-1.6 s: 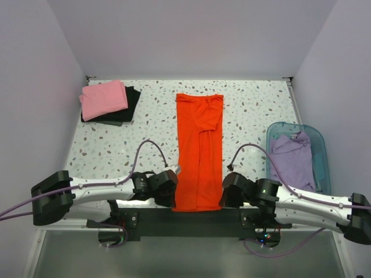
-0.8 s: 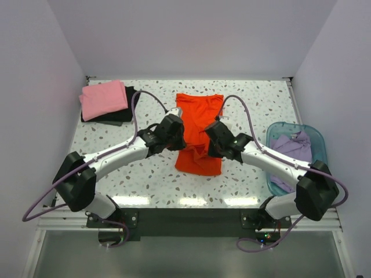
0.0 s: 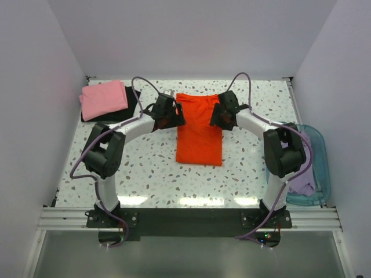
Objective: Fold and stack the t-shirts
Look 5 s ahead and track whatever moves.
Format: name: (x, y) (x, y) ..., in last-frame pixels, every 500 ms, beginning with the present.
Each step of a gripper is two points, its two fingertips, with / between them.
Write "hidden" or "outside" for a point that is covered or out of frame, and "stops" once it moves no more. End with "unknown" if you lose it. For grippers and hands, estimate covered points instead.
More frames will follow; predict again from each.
orange t-shirt: (199, 130) (199, 130) (200, 129) (200, 127) (200, 127) (200, 127) (200, 127) (200, 127) (200, 127) (198, 131) (197, 145)
robot's left gripper: (172, 125)/(185, 122) (183, 126)/(187, 125) (187, 129)/(189, 128) (185, 128)/(186, 128) (174, 122)/(183, 120) (170, 159)/(177, 157) (175, 159)/(180, 158) (179, 158)/(182, 157) (179, 158)/(179, 158) (176, 161)/(176, 161) (172, 176)/(172, 176)
robot's right gripper: (212, 125)/(222, 128) (209, 129)/(212, 129) (209, 130)/(212, 130) (218, 125)/(220, 127) (227, 127)/(232, 130) (224, 155)/(232, 158) (220, 159)/(227, 162) (220, 159)/(225, 161) (222, 160)/(222, 160) (224, 163)/(224, 163) (221, 178)/(221, 178)

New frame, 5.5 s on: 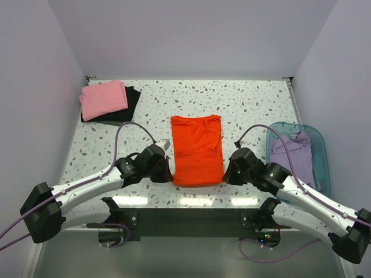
orange t-shirt: (197, 152) (197, 140) (197, 133) (197, 130) (197, 130) (197, 130) (200, 130) (183, 115) (162, 96) (141, 85) (129, 74)
robot's left gripper: (172, 179)/(172, 179) (176, 142)/(176, 142) (183, 107)/(183, 107) (163, 102)/(172, 98) (168, 120)/(181, 117) (168, 127)/(182, 125) (182, 128)/(188, 127) (180, 119)/(180, 119) (152, 89)/(152, 89) (133, 75)/(133, 75) (122, 64)/(122, 64)
robot's right gripper: (223, 178)/(223, 178) (217, 147)/(217, 147) (218, 112)/(218, 112) (213, 106)/(227, 110) (208, 123)/(223, 124) (210, 128)/(225, 128) (212, 126)/(227, 127) (209, 120)/(226, 122) (211, 117)/(229, 120) (210, 120)/(227, 123) (208, 121)/(226, 123)

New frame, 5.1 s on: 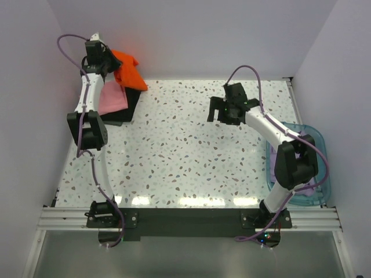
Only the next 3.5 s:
orange t-shirt: (128, 72) (115, 62) (101, 61) (101, 67) (101, 76) (101, 89) (101, 95) (101, 95)
robot's left gripper: (120, 63)/(121, 63) (108, 54)/(108, 53) (95, 51)/(95, 51) (93, 52)/(93, 52) (91, 92)/(97, 83) (78, 97)/(85, 87) (113, 103)/(122, 96) (175, 144)/(188, 145)
robot's right gripper: (208, 121)/(226, 123) (204, 123)/(222, 124) (203, 124)/(220, 125) (202, 126)/(220, 127) (203, 132)/(221, 132) (203, 136)/(221, 136) (204, 136)/(222, 136) (217, 138)/(237, 139)

